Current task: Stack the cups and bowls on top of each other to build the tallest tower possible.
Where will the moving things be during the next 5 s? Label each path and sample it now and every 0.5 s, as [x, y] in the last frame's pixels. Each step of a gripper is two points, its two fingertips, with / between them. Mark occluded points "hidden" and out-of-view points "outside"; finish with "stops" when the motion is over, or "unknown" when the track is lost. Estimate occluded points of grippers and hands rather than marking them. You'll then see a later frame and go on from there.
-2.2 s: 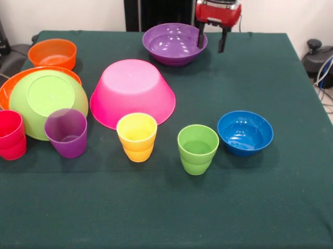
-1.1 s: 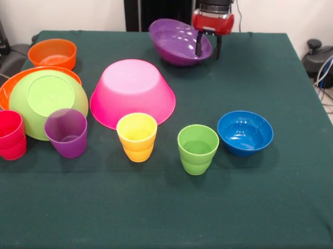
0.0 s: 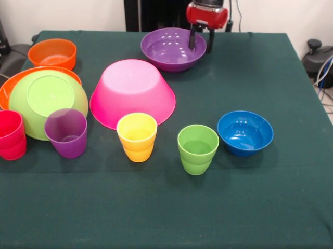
purple bowl: [173, 49] [171, 47] [171, 41] [168, 40] [162, 41] [158, 45] [161, 38] [157, 29] [181, 56] [190, 52] [185, 54]
gripper: [205, 52]/[193, 49] [203, 49]/[193, 46] [198, 47]/[198, 47] [194, 45]/[194, 45] [173, 34]/[173, 34] [167, 22]/[167, 22] [169, 11]/[169, 11] outside outside outside outside

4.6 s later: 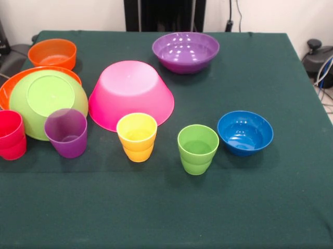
gripper: outside outside [183, 30]/[168, 25] [202, 61]/[188, 58] [192, 62]/[179, 59] [190, 57]/[177, 54] [197, 52]/[183, 49] [208, 54]/[194, 51] [221, 57]/[207, 54] [218, 61]/[205, 57] [210, 60]/[205, 59]

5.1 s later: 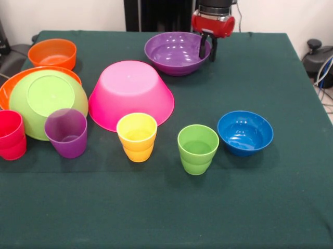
purple bowl: [177, 53] [172, 51] [165, 45] [158, 33] [153, 25] [143, 34] [133, 53] [121, 63] [106, 69] [96, 72] [96, 73]
gripper: [209, 60]/[205, 59] [203, 60]/[199, 59] [181, 44]/[181, 44] [173, 30]/[173, 30] [168, 20]/[168, 20] [158, 28]/[158, 28] [151, 50]/[151, 50] [142, 69]/[142, 69] [131, 80]/[131, 80] [123, 85]/[123, 85] [125, 86]/[125, 86]

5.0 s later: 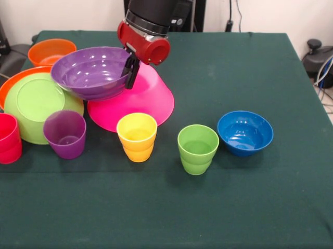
purple bowl: [96, 73] [97, 73] [97, 73] [100, 73] [110, 74] [111, 74] [111, 75] [112, 75] [113, 76] stops
gripper: [125, 86]/[125, 86] [127, 87]/[127, 87] [125, 86]/[125, 86] [131, 86]/[131, 86] [143, 86]/[143, 86] [143, 85]/[143, 85] [142, 88]/[142, 88] [145, 88]/[145, 88] [146, 89]/[146, 89] stops

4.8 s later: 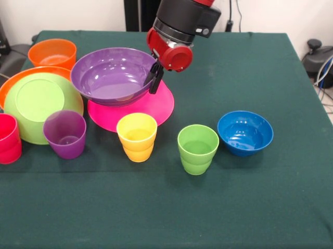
purple bowl: [115, 76] [116, 76] [117, 74] [121, 66] [123, 61] [123, 61] [124, 61] [124, 60] [126, 60] [130, 57] [131, 55]
gripper: [148, 90]/[148, 90] [149, 90]/[149, 90] [150, 86]/[150, 86] [153, 75]/[153, 75] [153, 73]/[153, 73] [153, 74]/[153, 74] [153, 74]/[153, 74] [153, 73]/[153, 73] [158, 79]/[152, 70] [162, 84]/[156, 74] [162, 84]/[157, 74]

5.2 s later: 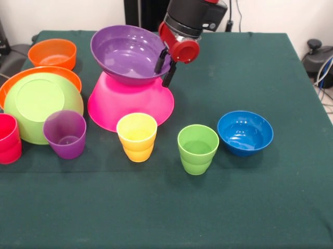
gripper: [162, 84]/[157, 74] [165, 81]/[159, 71] [159, 68]/[155, 59] [146, 66]/[142, 57] [140, 67]/[136, 58] [137, 66]/[132, 56] [127, 58]/[123, 49] [119, 41]/[116, 34] [95, 37]/[93, 30] [63, 38]/[61, 31] [49, 47]/[46, 41]

